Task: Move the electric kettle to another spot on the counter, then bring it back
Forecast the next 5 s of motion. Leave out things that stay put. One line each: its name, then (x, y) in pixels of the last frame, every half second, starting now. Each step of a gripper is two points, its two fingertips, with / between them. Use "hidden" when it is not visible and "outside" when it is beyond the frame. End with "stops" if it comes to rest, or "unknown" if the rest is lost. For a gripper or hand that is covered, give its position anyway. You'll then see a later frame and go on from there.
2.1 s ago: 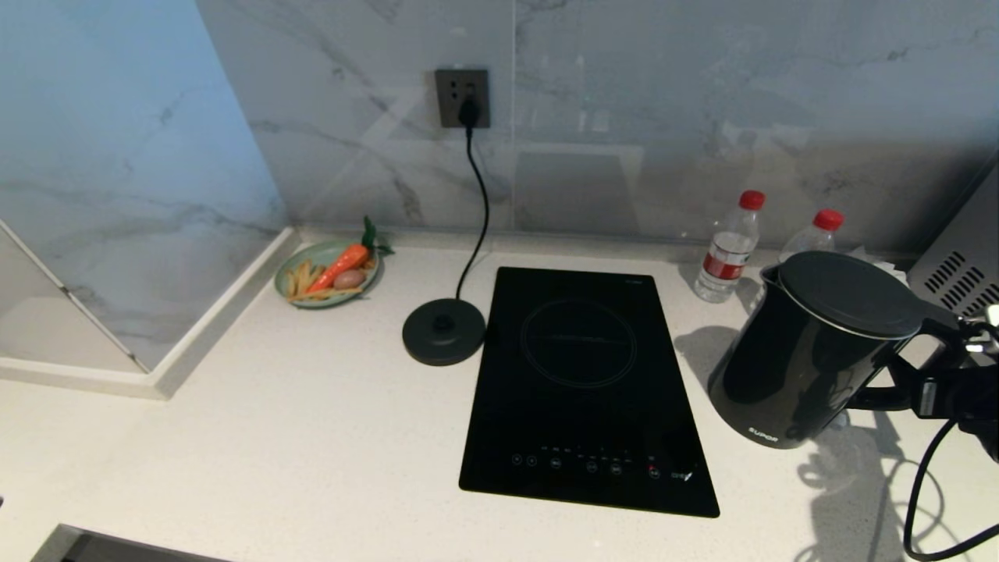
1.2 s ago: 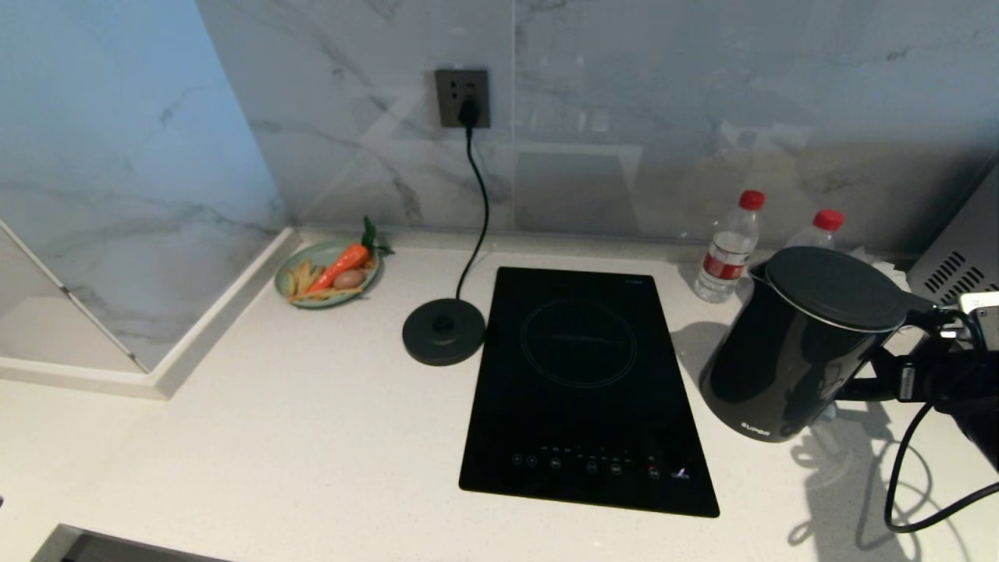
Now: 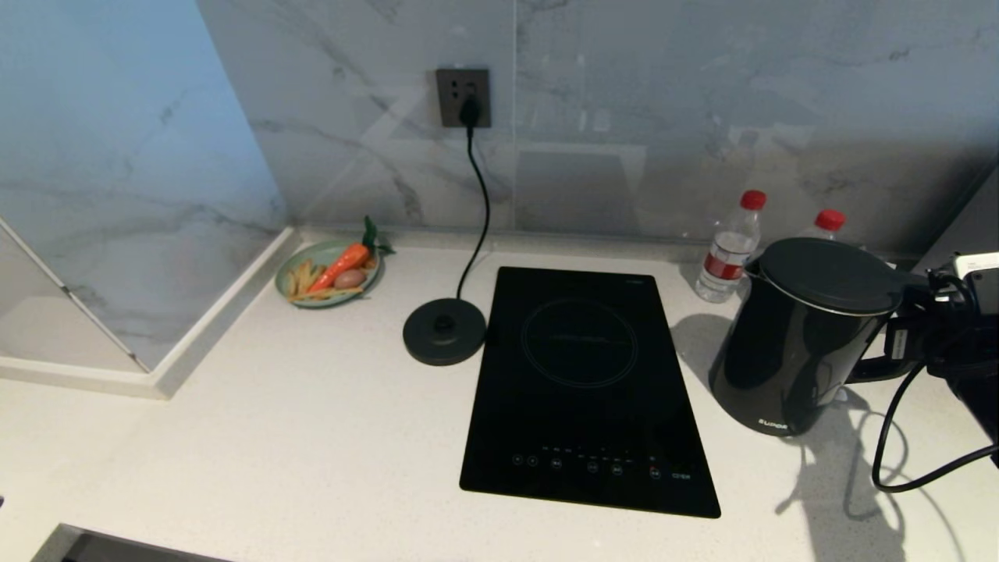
black electric kettle: (812, 334) (816, 328) (812, 320) (799, 306) (769, 279) (722, 250) (670, 226) (619, 208) (594, 206) (583, 197) (571, 197)
robot's right gripper: (943, 291)/(947, 290) (951, 265)/(955, 265) (942, 249)/(946, 249) (926, 240)/(930, 240) (897, 200)/(901, 200) (846, 160)/(849, 159) (774, 142)/(777, 141) (726, 124)/(729, 123) (696, 122)/(699, 122) (684, 122)/(687, 121) (679, 113)/(682, 113)

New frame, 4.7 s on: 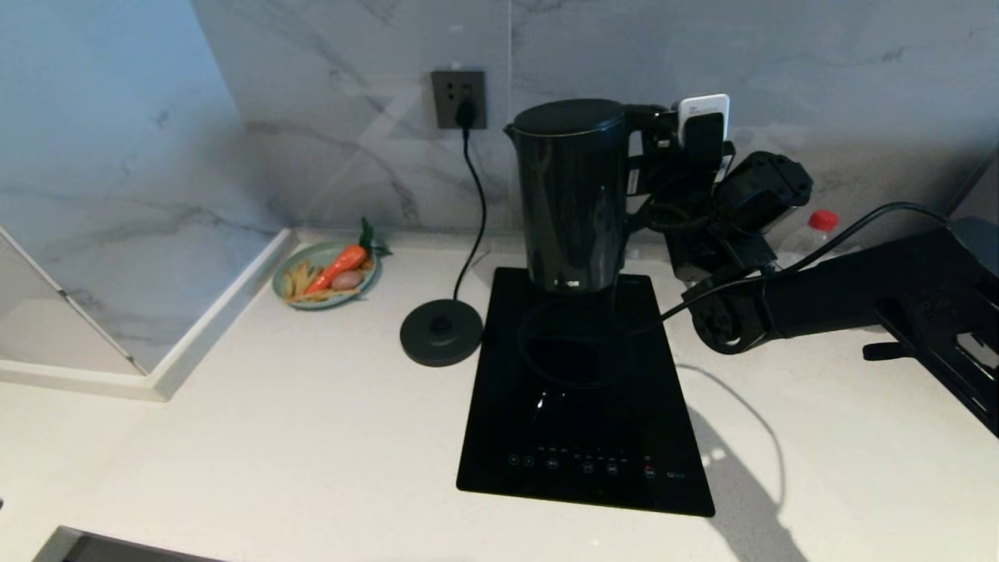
black electric kettle: (579, 194) (567, 198) (576, 219) (574, 233) (574, 244) (572, 255) (572, 261) (573, 267) (574, 269) (576, 269) (582, 272)
robot's right gripper: (684, 111)/(687, 110) (681, 113)/(684, 112) (681, 135)/(683, 135) (672, 151)/(674, 151) (668, 171)/(671, 170) (662, 190)/(664, 190) (657, 209)/(659, 208) (658, 234)/(660, 234) (661, 237)/(663, 237) (673, 231)/(675, 230) (675, 231)/(678, 231)

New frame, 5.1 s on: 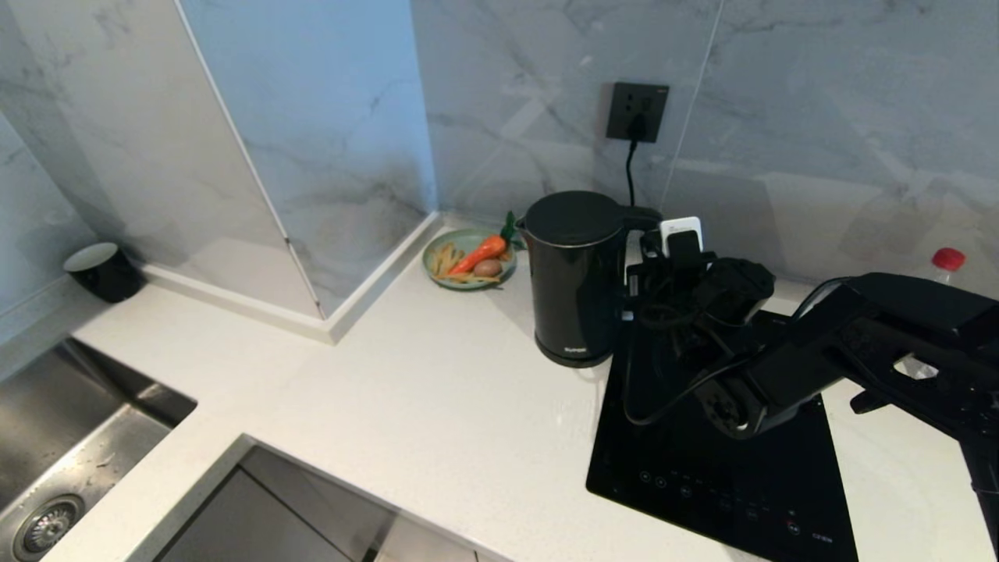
robot's right gripper: (676, 236)/(678, 235) (677, 246)/(679, 245) (686, 247)/(689, 247) (689, 249)/(692, 249) (691, 255)/(693, 254) (696, 261)/(698, 261) (696, 269)/(699, 269) (698, 277)/(700, 276) (697, 289)/(699, 288) (696, 305)/(698, 305) (678, 342)/(681, 341)

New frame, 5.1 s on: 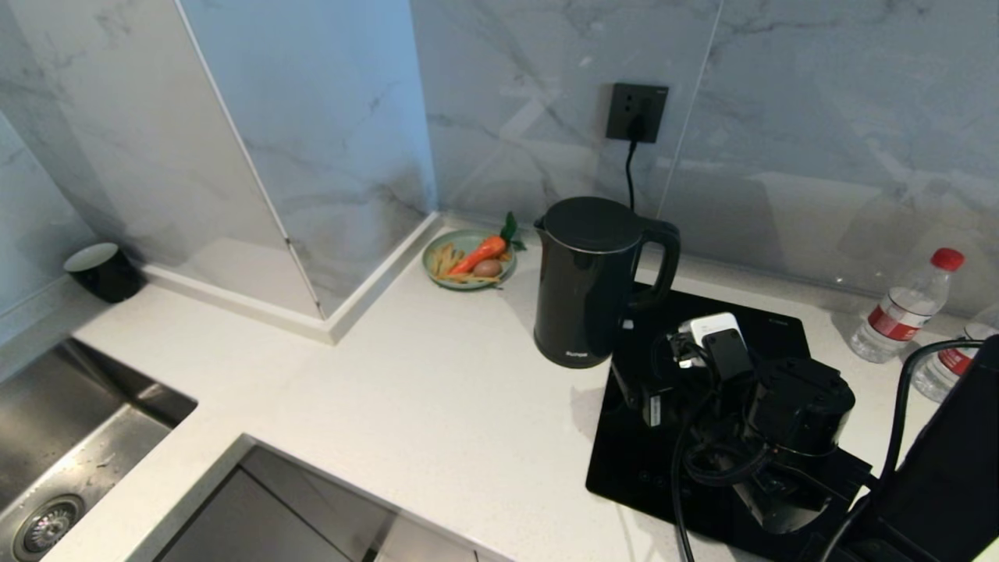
robot's right gripper: (675, 349)/(677, 348) (687, 336)/(690, 335) (694, 330)/(697, 329) (698, 324)/(701, 323) (695, 335)/(698, 335) (695, 363)/(697, 363) (714, 370)/(716, 370) (712, 361)/(715, 360) (717, 347)/(719, 347) (715, 348)/(718, 348) (719, 341)/(721, 341)

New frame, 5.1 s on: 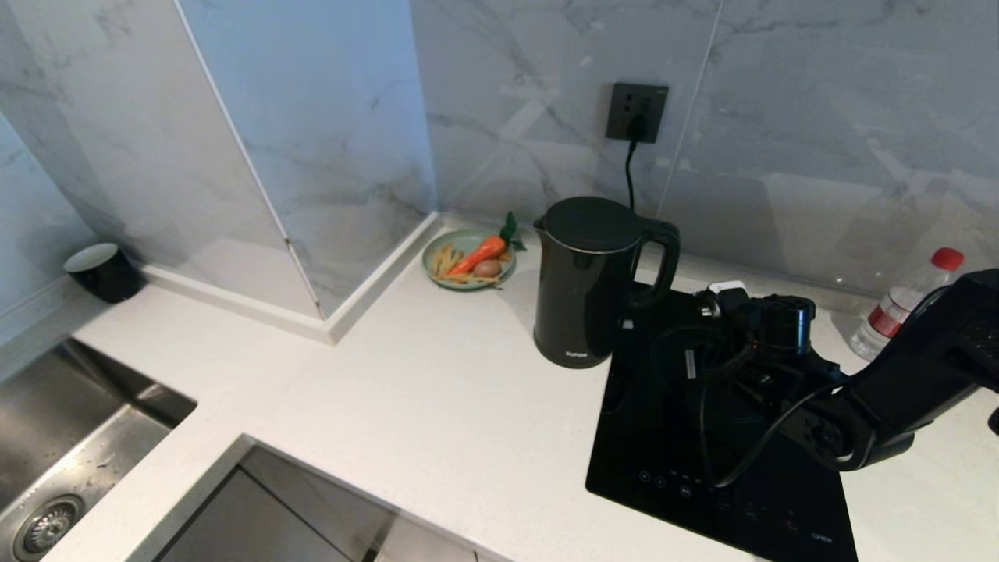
robot's right gripper: (717, 336)/(719, 336) (706, 330)/(708, 329) (693, 333)/(695, 333) (689, 330)/(691, 330) (690, 326)/(691, 325) (691, 320)/(693, 320) (689, 321)/(691, 321) (688, 321)/(690, 320) (685, 312)/(687, 312) (674, 322)/(676, 321) (679, 323)/(681, 322)

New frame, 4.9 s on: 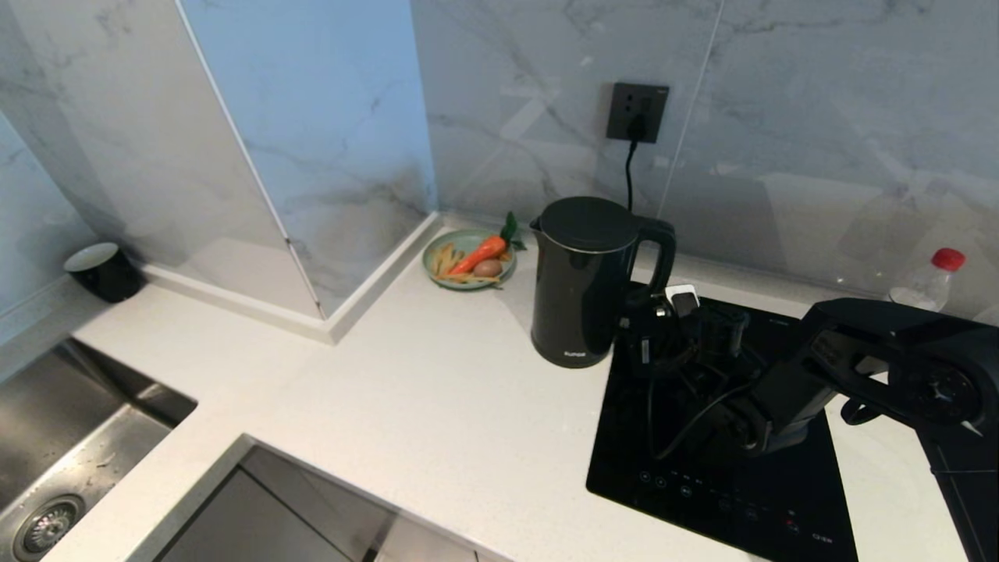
robot's right gripper: (679, 322)/(681, 322) (682, 327)/(684, 326) (679, 330)/(681, 329) (679, 324)/(681, 324) (686, 334)/(688, 333) (697, 315)/(699, 315) (692, 303)/(694, 303) (679, 310)/(681, 310) (677, 310)/(679, 310) (685, 299)/(687, 299) (676, 305)/(678, 304)

